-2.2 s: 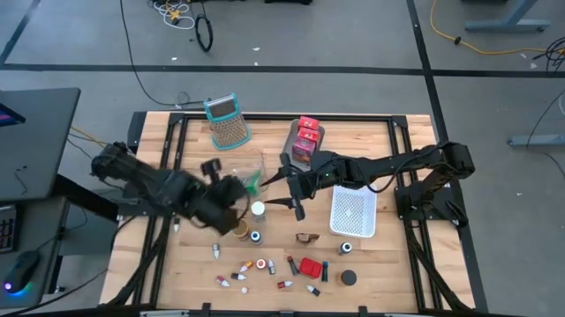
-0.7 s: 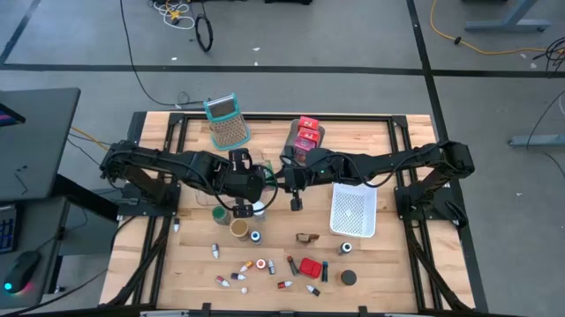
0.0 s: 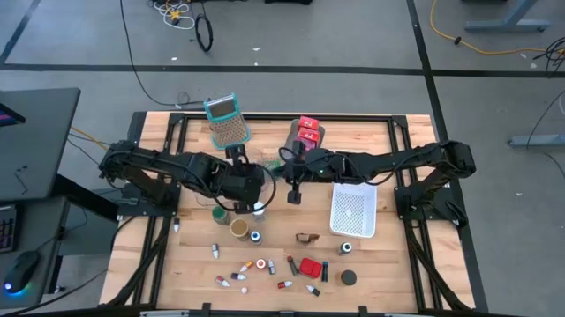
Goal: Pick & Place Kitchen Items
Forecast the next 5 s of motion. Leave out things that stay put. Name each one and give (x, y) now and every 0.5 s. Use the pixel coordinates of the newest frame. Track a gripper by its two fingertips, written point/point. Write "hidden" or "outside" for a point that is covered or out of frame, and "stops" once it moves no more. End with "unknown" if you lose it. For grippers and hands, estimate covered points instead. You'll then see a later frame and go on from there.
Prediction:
green tea box: (270, 170) (293, 153) (296, 153) (299, 151) stops
robot's left gripper: (255, 174)/(256, 178) (228, 153)/(229, 157) (203, 136)/(204, 140) (206, 140)/(207, 143) (210, 148)/(210, 151) (210, 149)/(210, 153) (243, 184)/(243, 187) (256, 203)/(256, 206) stops
robot's right gripper: (272, 170)/(272, 169) (300, 148)/(300, 147) (306, 144)/(306, 144) (305, 147)/(306, 147) (308, 146)/(310, 143) (300, 155)/(303, 148) (298, 187)/(298, 179) (301, 223)/(299, 214) (300, 229)/(298, 220) (298, 238)/(295, 229) (295, 234)/(292, 224)

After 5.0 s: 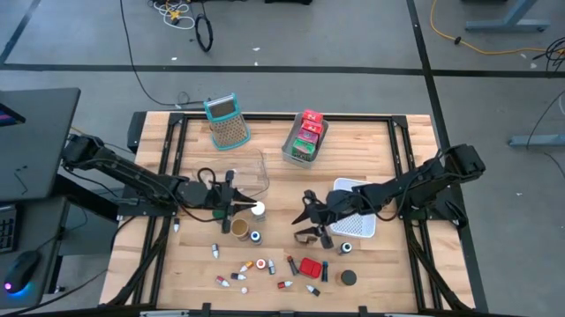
small brown bottle: (306, 238) (295, 221) (284, 204) (273, 187) (263, 185) (253, 183) hidden hidden (259, 178) stops
robot's left gripper: (257, 202)/(257, 205) (257, 203)/(257, 206) (257, 203)/(257, 206) (258, 197)/(258, 200) (226, 152)/(228, 155) (224, 148)/(226, 151) (224, 148)/(226, 151) (225, 152)/(227, 155) (244, 193)/(245, 202) (235, 211)/(235, 225) (224, 207)/(226, 221)
robot's right gripper: (295, 234)/(292, 224) (301, 238)/(298, 229) (299, 223)/(298, 221) (280, 174)/(280, 174) (253, 163)/(253, 163) (253, 165)/(253, 165) (257, 168)/(258, 167) (255, 170)/(259, 165) (257, 179)/(260, 169) (262, 181)/(265, 172) (261, 189)/(262, 180)

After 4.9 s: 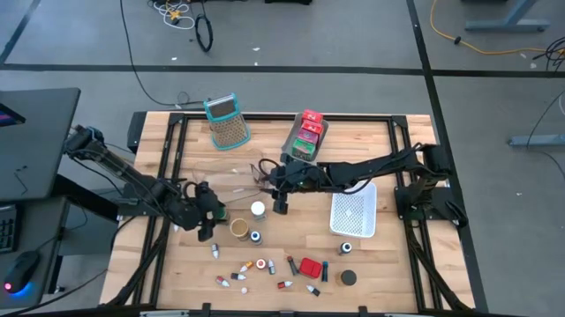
green-lidded spice jar: (221, 215) (218, 216) (222, 214) (216, 185) (205, 178) hidden hidden hidden (200, 178) stops
robot's left gripper: (225, 207)/(226, 221) (220, 210)/(221, 224) (225, 207)/(227, 219) (217, 179)/(222, 190) (201, 173)/(210, 179) (198, 169)/(209, 177) (198, 159)/(210, 168) (229, 166)/(237, 178) (245, 203)/(247, 220) (250, 211)/(251, 230) (246, 218)/(245, 238)

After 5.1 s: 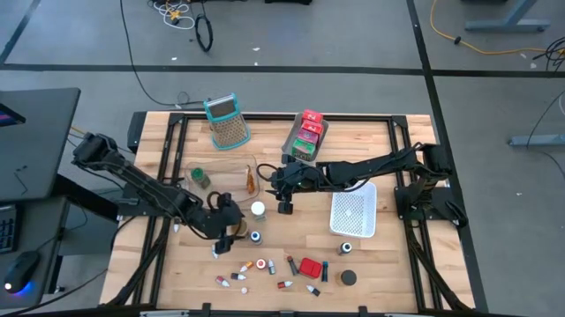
jar with wooden lid: (240, 229) (239, 228) (239, 223) (226, 196) (215, 183) (213, 179) (213, 176) (214, 173) hidden hidden hidden
robot's left gripper: (245, 217)/(245, 238) (242, 216)/(241, 236) (241, 213)/(242, 230) (227, 187)/(231, 205) (213, 174)/(223, 187) (210, 167)/(222, 178) (208, 163)/(221, 176) (206, 161)/(219, 174) (212, 161)/(226, 174) (232, 167)/(242, 182) (241, 175)/(248, 192)
robot's right gripper: (266, 191)/(267, 181) (266, 191)/(267, 181) (266, 191)/(267, 181) (265, 190)/(266, 181) (264, 190)/(265, 180) (260, 188)/(261, 178) (260, 188)/(261, 178) (260, 188)/(261, 178) (260, 194)/(260, 183) (261, 201)/(260, 191) (266, 203)/(265, 194)

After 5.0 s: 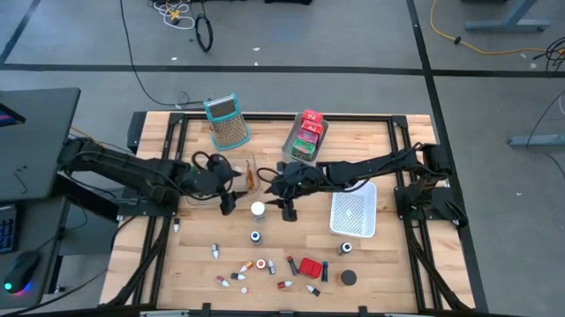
white-capped shaker: (258, 210) (258, 210) (258, 210) (261, 209) (265, 208) (267, 207) stops
robot's left gripper: (241, 175)/(248, 192) (258, 197)/(261, 216) (255, 197)/(259, 215) (256, 198)/(259, 212) (257, 199)/(259, 209) (259, 206)/(260, 209) (264, 199)/(265, 211) (268, 196)/(270, 213) stops
robot's right gripper: (266, 203)/(265, 194) (278, 206)/(277, 197) (284, 208)/(283, 198) (283, 208)/(282, 199) (283, 208)/(282, 199) (282, 208)/(281, 198) (282, 208)/(281, 198) (282, 208)/(281, 199) (281, 207)/(280, 198) (291, 209)/(290, 200) (311, 208)/(310, 199)

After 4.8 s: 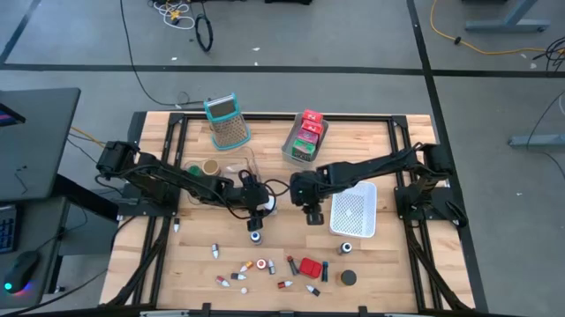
white-capped shaker: (268, 204) (269, 204) (270, 203) (249, 193) (212, 184) (202, 188) (203, 190) hidden hidden hidden hidden
robot's left gripper: (269, 199)/(271, 212) (269, 198)/(271, 212) (271, 200)/(273, 211) (255, 187)/(257, 199) (202, 177)/(209, 187) (201, 185)/(207, 194) (201, 186)/(208, 198) (209, 176)/(216, 188) (232, 176)/(236, 191) (235, 179)/(238, 193) (248, 186)/(251, 202)
robot's right gripper: (304, 211)/(302, 202) (307, 197)/(306, 188) (305, 196)/(304, 187) (306, 196)/(305, 187) (304, 195)/(304, 186) (304, 195)/(303, 186) (304, 195)/(303, 186) (298, 189)/(298, 180) (298, 197)/(296, 187) (309, 247)/(301, 235) (319, 274)/(310, 265)

